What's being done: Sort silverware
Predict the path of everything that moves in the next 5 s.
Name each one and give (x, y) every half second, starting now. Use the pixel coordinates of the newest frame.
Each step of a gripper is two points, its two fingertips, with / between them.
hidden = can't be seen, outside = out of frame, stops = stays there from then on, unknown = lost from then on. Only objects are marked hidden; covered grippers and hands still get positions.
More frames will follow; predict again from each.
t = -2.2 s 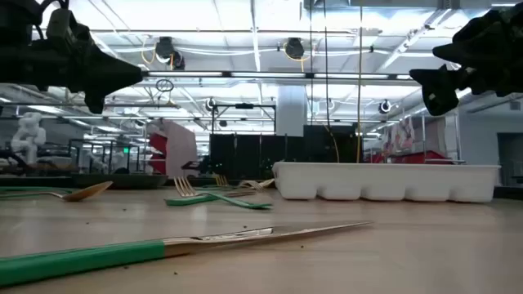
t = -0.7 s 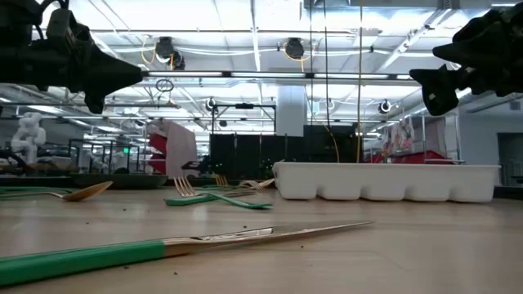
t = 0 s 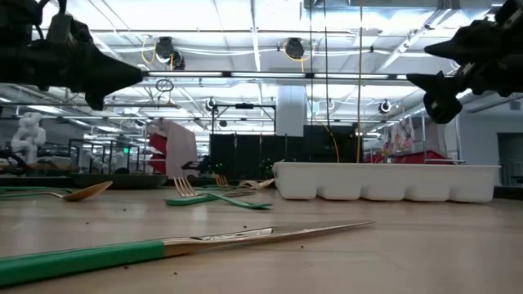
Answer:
robot's left gripper: (142, 81)/(141, 76) (143, 80)/(143, 79) (116, 7)/outside outside outside outside (138, 26)/(141, 20) (137, 31)/(140, 26) stops
robot's right gripper: (421, 53)/(406, 77) (401, 51)/(397, 74) outside/(418, 19) outside outside (259, 78)/(271, 81) (230, 107)/(249, 112) (215, 143)/(237, 149) (213, 146)/(235, 153) (210, 169)/(231, 174) (208, 169)/(225, 171)

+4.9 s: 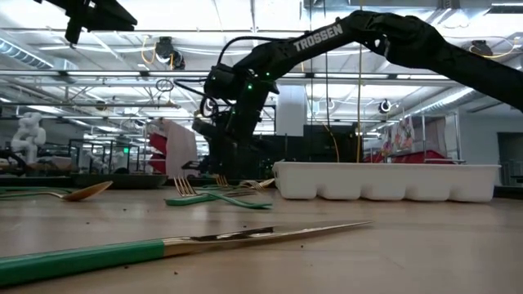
green-handled gold fork: (226, 184) (226, 184) (226, 184) (225, 184) (222, 183) (221, 183) (221, 183) (221, 184) (223, 184) (224, 171) (227, 128)
robot's left gripper: (137, 31)/(140, 26) (135, 36)/(138, 31) (135, 36)/(138, 31) (135, 36)/(138, 31) (135, 36)/(138, 31) (134, 39)/(137, 34) (130, 47)/(133, 43) (125, 53)/(129, 50) stops
robot's right gripper: (211, 172)/(230, 176) (222, 174)/(226, 166) (214, 169)/(217, 160) (217, 171)/(223, 163) (222, 183)/(225, 179) (227, 180)/(227, 180) (208, 164)/(211, 157) (208, 185)/(213, 175) (213, 178)/(213, 177) (212, 150)/(212, 150) (212, 106)/(212, 106)

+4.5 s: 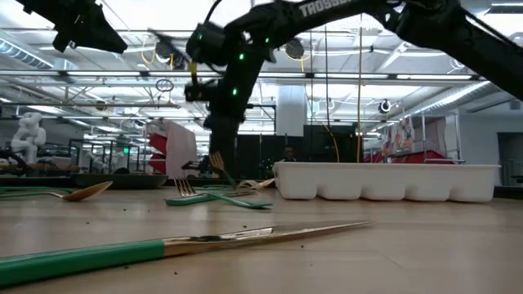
green-handled gold fork: (224, 170) (227, 125) (230, 79) (244, 48) (274, 32) (309, 24) (331, 45) (344, 84) (358, 114) (371, 137) (383, 159)
robot's left gripper: (125, 53)/(129, 50) (125, 53)/(129, 50) (125, 53)/(129, 50) (125, 53)/(129, 50) (125, 53)/(129, 50) (124, 53)/(128, 50) (123, 53)/(127, 50) (123, 54)/(127, 51) (129, 61)/(134, 60) stops
robot's right gripper: (212, 146)/(212, 146) (213, 104)/(213, 104) (222, 67)/(222, 67) (241, 18)/(241, 18) (275, 20)/(275, 20) (313, 1)/(313, 1) (340, 8)/(340, 8) (351, 59)/(351, 59) (363, 103)/(363, 103) (377, 116)/(377, 116) (385, 145)/(385, 145)

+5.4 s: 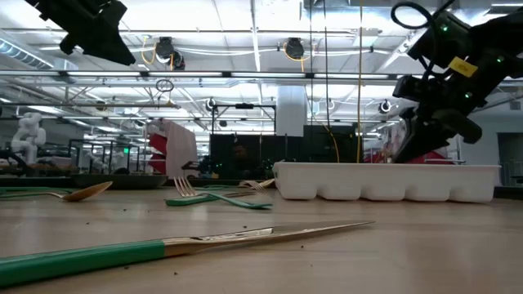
robot's right gripper: (394, 164)/(394, 164) (395, 179)/(395, 179) (396, 179)/(393, 176) (372, 116)/(369, 115) (472, 46)/(460, 60) outside outside outside outside outside outside

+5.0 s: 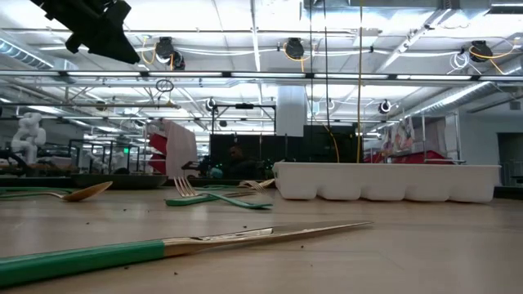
green-handled gold fork: hidden hidden hidden (496, 26) (443, 28) (418, 24) (413, 16) (407, 7) (402, 16) (384, 37) (370, 57)
robot's left gripper: (137, 63)/(141, 62) (137, 64)/(141, 62) (137, 63)/(141, 62) (137, 63)/(141, 62) (137, 63)/(141, 62) (137, 63)/(141, 62) (137, 63)/(141, 62) (137, 63)/(141, 62) (135, 63)/(140, 62) (137, 67)/(142, 67) (141, 73)/(145, 73)
robot's right gripper: outside outside outside (461, 18)/(461, 18) (421, 24)/(421, 24) (381, 16)/(381, 16) (367, 6)/(367, 6) outside (391, 6)/(391, 6) (377, 12)/(377, 12) (358, 35)/(358, 35)

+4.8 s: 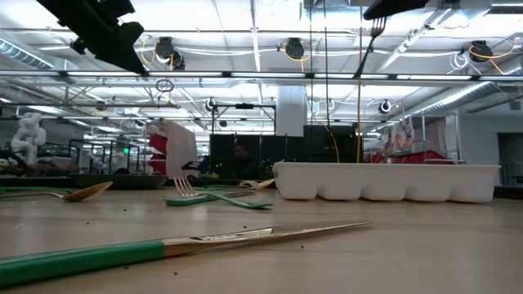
green-handled gold fork: (371, 45) (369, 76) (368, 106) (366, 137) (380, 156) (383, 162) (386, 169) (388, 173) hidden hidden hidden
robot's left gripper: (140, 72)/(145, 72) (141, 73)/(145, 73) (140, 72)/(145, 73) (140, 72)/(145, 73) (140, 72)/(145, 73) (140, 72)/(145, 73) (140, 72)/(145, 73) (140, 72)/(145, 73) (140, 72)/(145, 73) (141, 72)/(145, 72) (162, 38)/(167, 34)
robot's right gripper: (364, 20)/(364, 20) (362, 63)/(362, 63) (359, 94)/(359, 94) (361, 116)/(361, 116) (370, 137)/(370, 137) (376, 148)/(376, 148) (377, 151)/(377, 151) (379, 155)/(379, 155) (384, 161)/(381, 160) (360, 114)/(358, 116) (369, 13)/(367, 19)

